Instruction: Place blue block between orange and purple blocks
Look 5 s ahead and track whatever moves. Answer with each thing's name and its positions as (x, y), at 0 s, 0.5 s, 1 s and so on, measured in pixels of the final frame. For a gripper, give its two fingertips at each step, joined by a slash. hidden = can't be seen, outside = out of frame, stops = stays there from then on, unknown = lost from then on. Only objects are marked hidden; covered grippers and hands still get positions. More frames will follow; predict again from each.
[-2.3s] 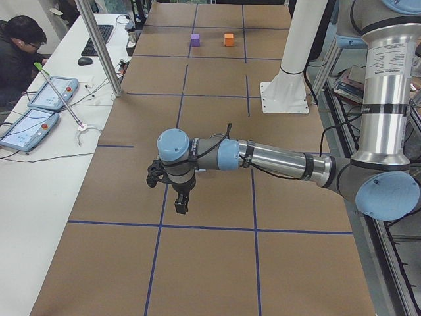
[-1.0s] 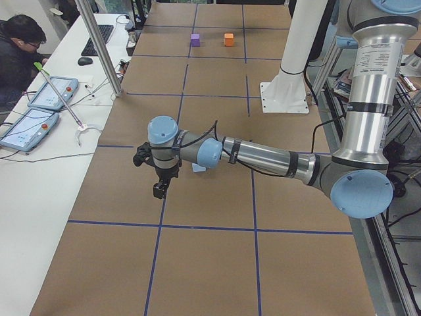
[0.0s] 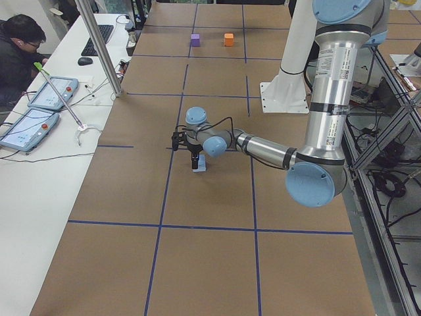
light blue block: (199, 163) (197, 154) (195, 144) (196, 129) (204, 101) (207, 91) stops
left gripper: (195, 169)/(196, 163) (194, 159)/(195, 153) (194, 149)/(195, 143) (196, 134)/(196, 129) (204, 105)/(204, 100) (201, 100)/(201, 96) (191, 107)/(192, 104) (181, 115)/(182, 112) (174, 141)/(177, 140) (171, 153)/(174, 153) (171, 153)/(174, 153)
right gripper: outside outside outside outside outside outside outside (205, 8)/(205, 6) (203, 38)/(204, 35) (205, 69)/(206, 66) (208, 87)/(208, 83)

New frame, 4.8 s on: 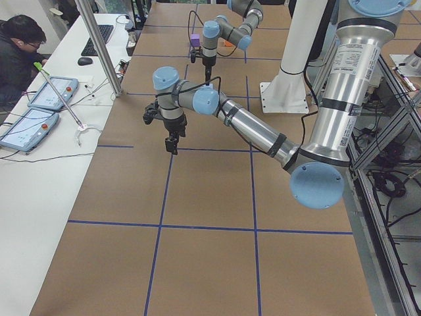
light blue block: (207, 91) hidden hidden hidden (199, 53) (202, 51) (207, 47) (213, 43) stops
left gripper: (171, 153)/(174, 153) (171, 153)/(175, 153) (172, 153)/(175, 153) (172, 153)/(175, 153) (172, 153)/(175, 153) (172, 154)/(175, 153) (172, 154)/(175, 153) (172, 154)/(175, 153) (171, 154)/(175, 154) (171, 155)/(174, 154) (173, 179)/(177, 178)
right gripper: (208, 85)/(208, 82) (208, 89)/(208, 85) (208, 93)/(208, 89) (205, 80)/(205, 76) (201, 63)/(200, 59) (202, 53)/(201, 49) (206, 47)/(206, 44) (211, 41)/(210, 38) (210, 34)/(210, 31) (207, 26)/(207, 23) outside

